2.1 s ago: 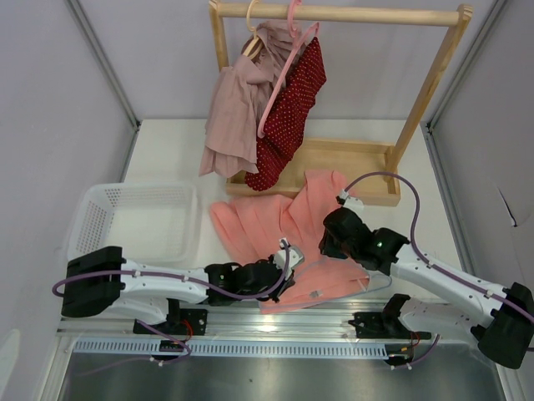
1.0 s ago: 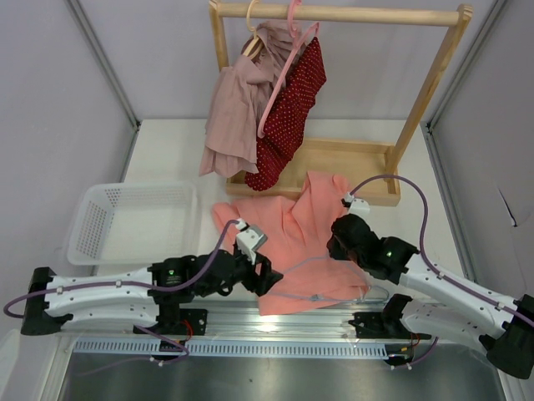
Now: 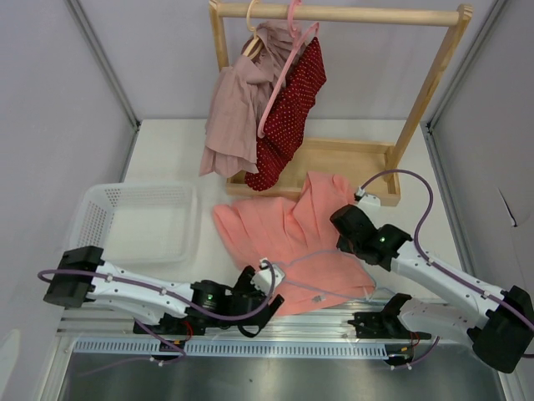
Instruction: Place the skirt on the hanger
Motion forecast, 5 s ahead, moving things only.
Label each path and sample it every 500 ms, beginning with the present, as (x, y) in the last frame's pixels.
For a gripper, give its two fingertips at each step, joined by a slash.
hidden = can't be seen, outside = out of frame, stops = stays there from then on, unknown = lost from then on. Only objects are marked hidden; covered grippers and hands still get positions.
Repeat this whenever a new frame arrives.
light blue wire hanger: (330, 269) (331, 268) (332, 267) (332, 266) (329, 261) (327, 259) (322, 261) stops
robot's left gripper: (256, 288)/(275, 306) (264, 291)/(281, 312) (265, 292)/(278, 308) (269, 294)/(269, 294) (261, 280)/(261, 280) (259, 272)/(259, 272) (260, 274)/(260, 274) (263, 269)/(263, 269) (261, 266)/(261, 266) stops
robot's right gripper: (343, 239)/(345, 240) (347, 238)/(348, 238) (348, 237)/(349, 238) (348, 237)/(349, 237) (349, 231)/(350, 232) (347, 229)/(348, 229) (338, 231)/(354, 237) (327, 237)/(333, 238) (293, 271)/(296, 271) (274, 279)/(278, 278) (265, 271)/(271, 271)

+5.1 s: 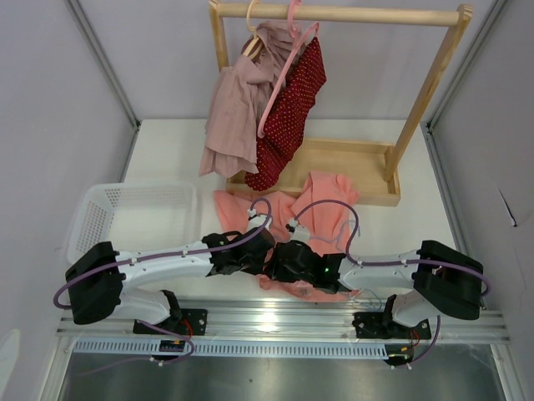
robot's left gripper: (261, 265)/(261, 265) (261, 265)/(261, 265) (261, 265)/(261, 265) (261, 264)/(261, 264) (266, 260)/(266, 260) (277, 264)/(277, 264) (282, 264)/(282, 264) (273, 261)/(273, 261) (248, 265)/(252, 265) (269, 250)/(276, 252) (277, 261)/(280, 262)
robot's right gripper: (265, 270)/(272, 270) (267, 265)/(274, 266) (269, 263)/(273, 264) (270, 263)/(270, 263) (273, 267)/(273, 267) (284, 270)/(284, 270) (291, 267)/(291, 267) (286, 259)/(286, 259) (284, 259)/(284, 259) stops

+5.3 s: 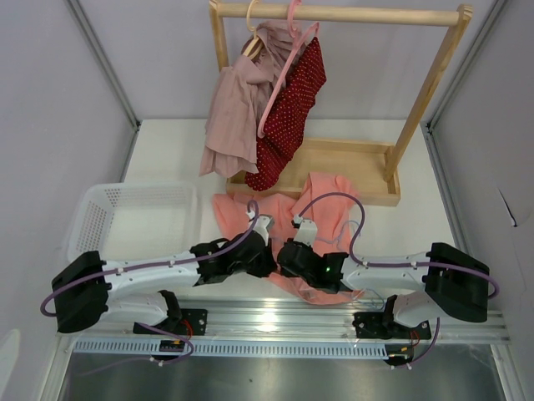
robot's left gripper: (274, 265)/(275, 266) (267, 261)/(268, 261) (269, 260)/(269, 260) (268, 263)/(268, 263) (266, 260)/(269, 261) (271, 258)/(277, 261) (269, 256)/(276, 259) (272, 254)/(277, 256) (276, 255)/(278, 256) (276, 257)/(276, 257) (274, 261)/(274, 261)
robot's right gripper: (281, 261)/(281, 261) (278, 265)/(278, 265) (279, 263)/(279, 263) (282, 251)/(282, 251) (280, 252)/(280, 252) (278, 254)/(278, 254) (278, 254)/(278, 254) (280, 255)/(280, 255) (280, 255)/(280, 255) (280, 255)/(280, 255) (276, 252)/(287, 252)

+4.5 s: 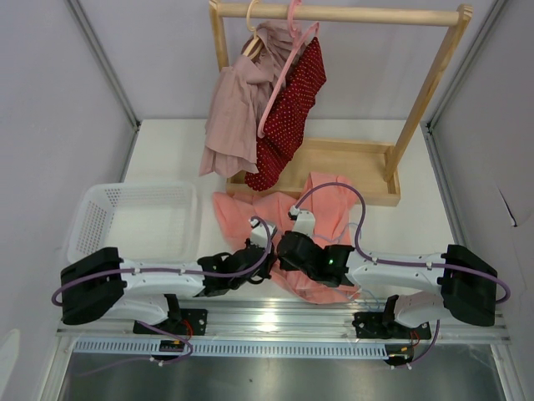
robot's left gripper: (276, 257)/(276, 257) (274, 261)/(274, 261) (271, 262)/(271, 262) (262, 259)/(262, 259) stops
robot's right gripper: (280, 255)/(280, 255) (276, 251)/(287, 251) (277, 251)/(280, 251) (276, 259)/(278, 259) (274, 262)/(288, 261) (304, 238)/(316, 241) (335, 241)/(345, 246) (333, 238)/(341, 242) (332, 239)/(338, 242) (333, 235)/(335, 236) (340, 228)/(341, 229)

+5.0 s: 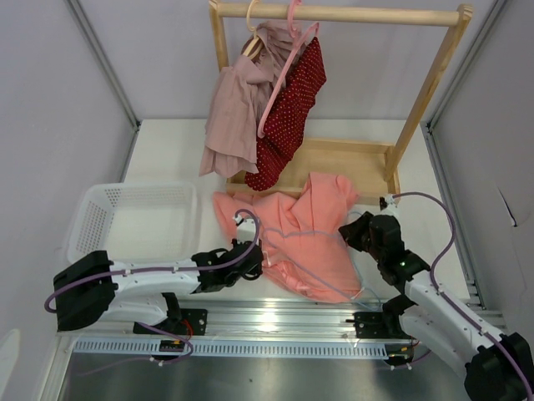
robot's left gripper: (261, 256)/(261, 256) (262, 253)/(262, 253) (263, 250)/(263, 250) (264, 244)/(264, 244) (260, 241)/(260, 241) stops

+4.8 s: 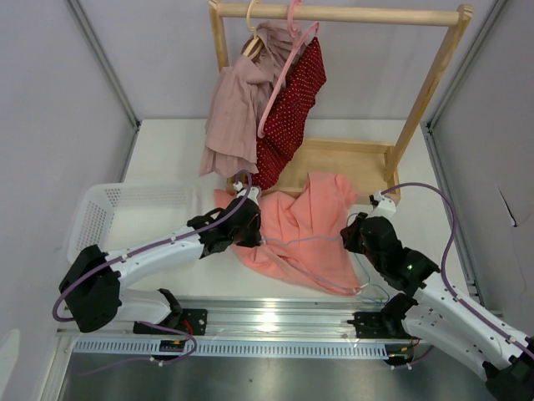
light blue wire hanger: (324, 256) (322, 254) (319, 251) (309, 245) (306, 244) (304, 246) (305, 248) (305, 249) (307, 251) (308, 248) (306, 240)
robot's left gripper: (259, 237)/(259, 237) (267, 236)/(267, 236) (272, 241)/(272, 241) (272, 234)/(272, 234) (264, 227)/(270, 229) (274, 216)/(287, 225) (301, 217)/(312, 233) (308, 227)/(316, 243) (313, 236)/(314, 238) (315, 237)/(315, 237) (314, 229)/(314, 229)
robot's right gripper: (343, 231)/(344, 231) (340, 229)/(340, 229) (335, 225)/(336, 225) (325, 217)/(325, 217) (325, 217)/(325, 217) (322, 219)/(323, 219) (324, 221)/(325, 221) (325, 222)/(325, 222) (325, 223)/(325, 223) (325, 222)/(326, 222) (323, 215)/(328, 215)

